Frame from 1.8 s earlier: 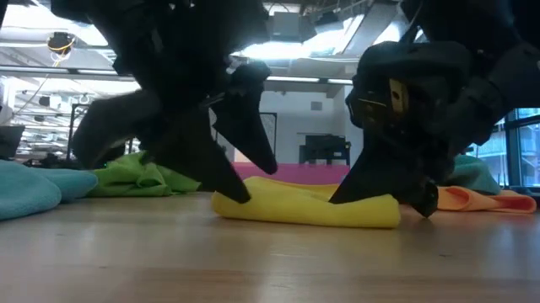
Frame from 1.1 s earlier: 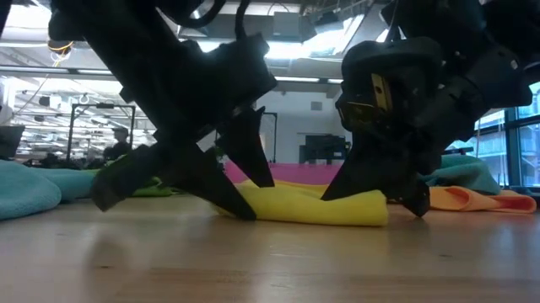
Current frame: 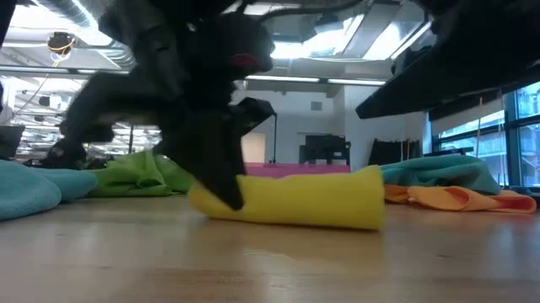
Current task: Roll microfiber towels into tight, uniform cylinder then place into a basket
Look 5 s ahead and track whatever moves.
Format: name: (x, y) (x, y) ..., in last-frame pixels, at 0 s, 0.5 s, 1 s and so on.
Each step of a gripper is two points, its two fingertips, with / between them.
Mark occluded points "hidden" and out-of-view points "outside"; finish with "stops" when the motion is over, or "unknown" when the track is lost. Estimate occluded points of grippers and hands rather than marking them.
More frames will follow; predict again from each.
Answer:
yellow microfiber towel: (290, 199) (290, 197) (285, 194) (288, 197) (295, 201) (275, 202) (280, 188) (277, 181) (306, 194) (300, 197) (304, 193)
robot's left gripper: (242, 204)/(242, 204) (243, 198)/(243, 198) (234, 195)/(234, 195) (235, 196)/(235, 195) (239, 180)/(227, 179) (236, 126)/(222, 122) (232, 117)/(216, 113) (248, 154)/(233, 154) (255, 184)/(242, 187) (253, 184)/(240, 186) (260, 184)/(250, 186)
robot's right gripper: (377, 102)/(359, 114) (338, 186)/(315, 151) (342, 224)/(328, 191) (342, 208)/(341, 206) (348, 233)/(348, 231) (318, 224)/(318, 224) (325, 194)/(325, 197) (325, 199)/(326, 202) (327, 207)/(328, 216) (349, 210)/(345, 216) (352, 169)/(352, 166)

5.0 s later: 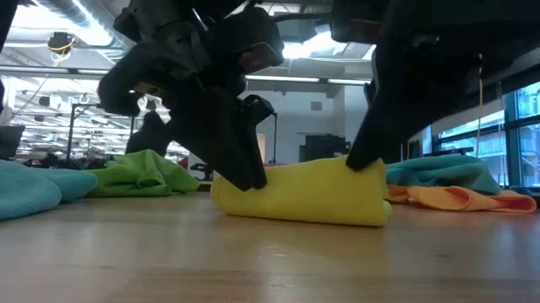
yellow microfiber towel: (304, 193) (305, 191) (309, 194) (307, 193) (295, 194) (295, 194) (294, 195) (293, 196) (302, 196) stops
robot's left gripper: (260, 184)/(250, 186) (266, 184)/(257, 185) (270, 180)/(260, 182) (283, 163)/(275, 172) (278, 177)/(261, 202) (279, 167)/(261, 198) (276, 184)/(260, 209) (262, 209)/(261, 210) (258, 225)/(257, 226) (254, 226)/(254, 226) (250, 225)/(250, 225)
robot's right gripper: (352, 169)/(352, 166) (346, 166)/(353, 161) (358, 198)/(364, 195) (352, 205)/(357, 201) (337, 210)/(343, 208) (333, 212)/(338, 210) (333, 213)/(339, 211) (337, 190)/(341, 188) (355, 136)/(356, 134) (367, 205)/(356, 177) (362, 218)/(353, 194)

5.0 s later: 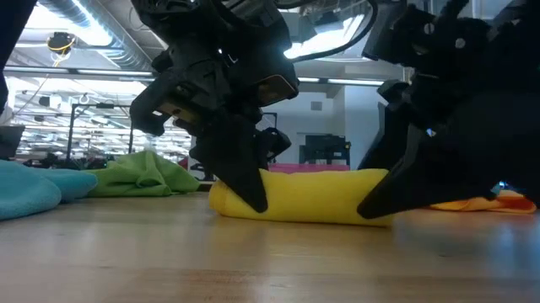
yellow microfiber towel: (301, 196) (299, 197) (295, 196) (290, 195) (292, 195) (295, 197) (299, 196) (304, 193) (304, 196) stops
robot's left gripper: (250, 225)/(250, 225) (259, 219)/(251, 220) (251, 167)/(238, 171) (222, 175)/(209, 182) (240, 119)/(229, 123) (268, 148)/(256, 156) (274, 188)/(265, 196) (271, 200)/(262, 210) (266, 204)/(259, 212) (262, 207)/(256, 214) (262, 170)/(258, 176)
robot's right gripper: (362, 218)/(353, 194) (362, 224)/(361, 221) (360, 233)/(359, 231) (332, 236)/(332, 235) (350, 235)/(351, 236) (337, 226)/(338, 228) (331, 219)/(332, 224) (336, 191)/(335, 196) (329, 94)/(333, 98) (342, 175)/(342, 175) (354, 207)/(355, 207)

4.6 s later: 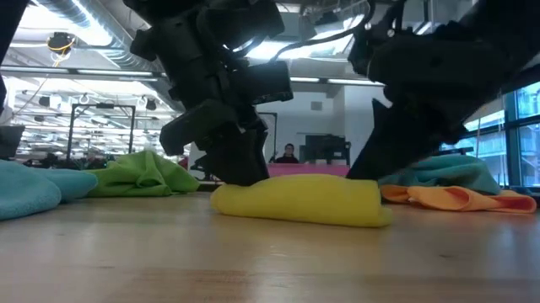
yellow microfiber towel: (302, 200) (302, 199) (302, 197) (302, 196) (304, 197) (305, 197) (309, 198) (297, 146) (276, 134) (263, 148) (263, 174)
robot's left gripper: (262, 207)/(257, 214) (263, 151)/(259, 157) (249, 146)/(231, 156) (274, 156)/(247, 185) (285, 177)/(261, 213) (289, 189)/(272, 213) (276, 214)/(275, 216) (281, 138)/(280, 138) (265, 125)/(265, 125) (256, 147)/(256, 147) (254, 169)/(253, 170)
robot's right gripper: (349, 191)/(349, 190) (356, 208)/(356, 208) (355, 212)/(356, 212) (353, 216)/(354, 216) (358, 226)/(359, 226) (359, 229)/(359, 229) (375, 157)/(375, 158) (387, 102)/(387, 102) (378, 101)/(378, 102) (367, 102)/(368, 102) (368, 102)/(368, 102)

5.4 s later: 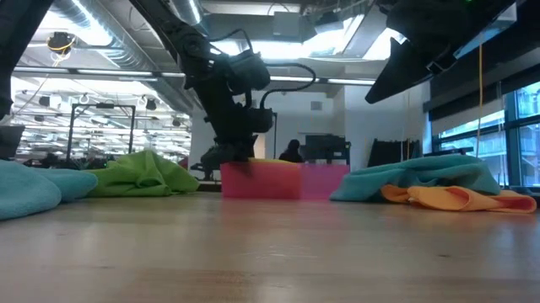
pink plastic basket: (285, 181) (280, 181) (279, 181) (278, 180) (278, 180) (278, 180) (278, 180) (274, 180) (281, 180) stops
robot's left gripper: (253, 174)/(251, 178) (254, 155)/(249, 161) (254, 151)/(249, 158) (257, 156)/(255, 163) (253, 166)/(249, 173) (275, 130)/(272, 134) (276, 174)/(274, 178) (272, 175)/(272, 179) (273, 177)/(273, 180) (280, 103)/(280, 102) (262, 79)/(261, 73)
robot's right gripper: (368, 102)/(369, 102) (368, 102)/(369, 102) (369, 103)/(369, 103) (370, 103)/(370, 103) (370, 104)/(371, 104) (371, 105)/(372, 105) (373, 106)/(373, 106) (373, 106)/(373, 106) (373, 106)/(373, 106) (371, 132)/(371, 131) (323, 124)/(323, 124)

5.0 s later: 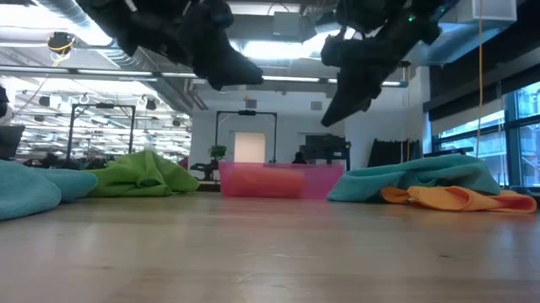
teal microfiber towel: (418, 179) (418, 179) (420, 179) (401, 154) (366, 124) (347, 122) (341, 125) (340, 126) (340, 127) (340, 129) (339, 133)
orange microfiber towel: (457, 199) (457, 199) (457, 199) (460, 198) (465, 199) (469, 199) stops
robot's left gripper: (262, 79)/(261, 73) (263, 74)/(261, 67) (263, 71)/(261, 64) (259, 55)/(255, 45) (264, 38)/(262, 27) (276, 1)/outside (288, 4)/(289, 18) (297, 14)/(302, 6) (299, 31)/(305, 22) (302, 28)/(306, 20) (310, 7)/(310, 7)
robot's right gripper: (323, 124)/(323, 124) (329, 172)/(331, 172) (351, 203)/(353, 200) (345, 150)/(345, 150) (332, 2)/(332, 2) (323, 1)/(323, 1) (320, 8)/(320, 8) (318, 12)/(318, 12) (317, 15)/(317, 16) (317, 15)/(317, 16) (318, 21)/(318, 26)

